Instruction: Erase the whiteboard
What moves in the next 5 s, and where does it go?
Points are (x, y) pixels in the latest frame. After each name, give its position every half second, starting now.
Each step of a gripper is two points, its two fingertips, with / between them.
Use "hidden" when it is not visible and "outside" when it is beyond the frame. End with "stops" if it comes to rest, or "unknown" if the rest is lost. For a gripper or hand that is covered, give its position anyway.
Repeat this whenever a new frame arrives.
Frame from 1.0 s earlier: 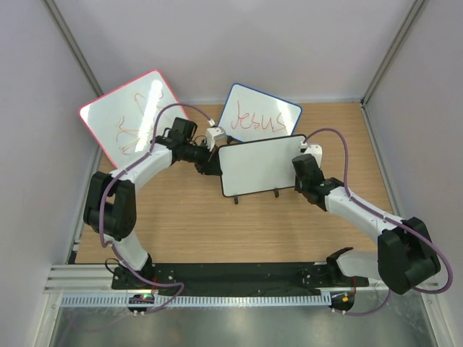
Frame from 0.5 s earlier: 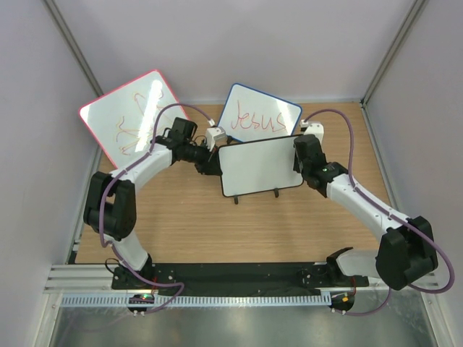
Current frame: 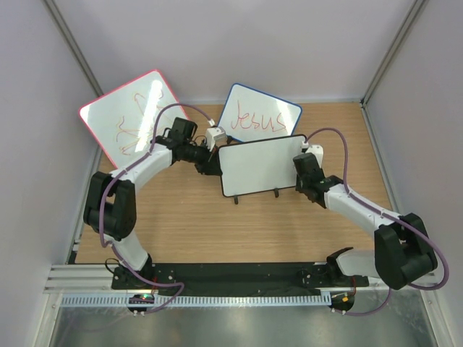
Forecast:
green eraser: hidden hidden hidden hidden hidden (305, 183) hidden hidden (323, 171) (315, 175) (313, 176)
robot's right gripper: (302, 183)/(307, 183) (303, 165)/(308, 165) (302, 185)/(306, 186) (303, 167)/(308, 168) (303, 186)/(307, 187) (301, 166)/(306, 167) (286, 171)/(290, 171) (306, 171)/(311, 171) (320, 167)/(325, 168) (319, 171)/(324, 172) (308, 173)/(320, 175)

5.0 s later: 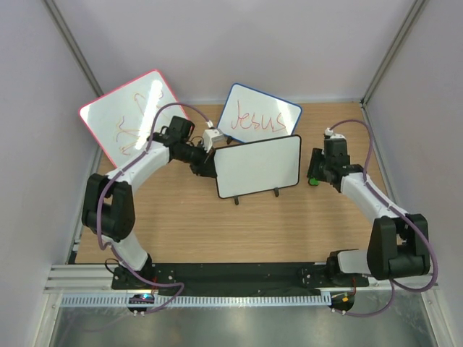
robot's left gripper: (216, 175)/(216, 176) (216, 174)/(217, 175) (216, 173)/(216, 174) (216, 173)/(217, 173) (215, 173)/(216, 174) (210, 171)/(213, 174) (208, 171)/(213, 178) (202, 167)/(211, 178) (197, 166)/(209, 180) (172, 168)/(190, 183) (147, 171)/(170, 182)
robot's right gripper: (308, 173)/(320, 175) (279, 189)/(290, 188) (275, 195)/(279, 195) (275, 196)/(278, 195) (275, 196)/(278, 195) (274, 195)/(277, 195) (274, 196)/(277, 195) (273, 196)/(277, 195) (267, 199)/(284, 196) (282, 183)/(307, 182) (311, 171)/(335, 178)

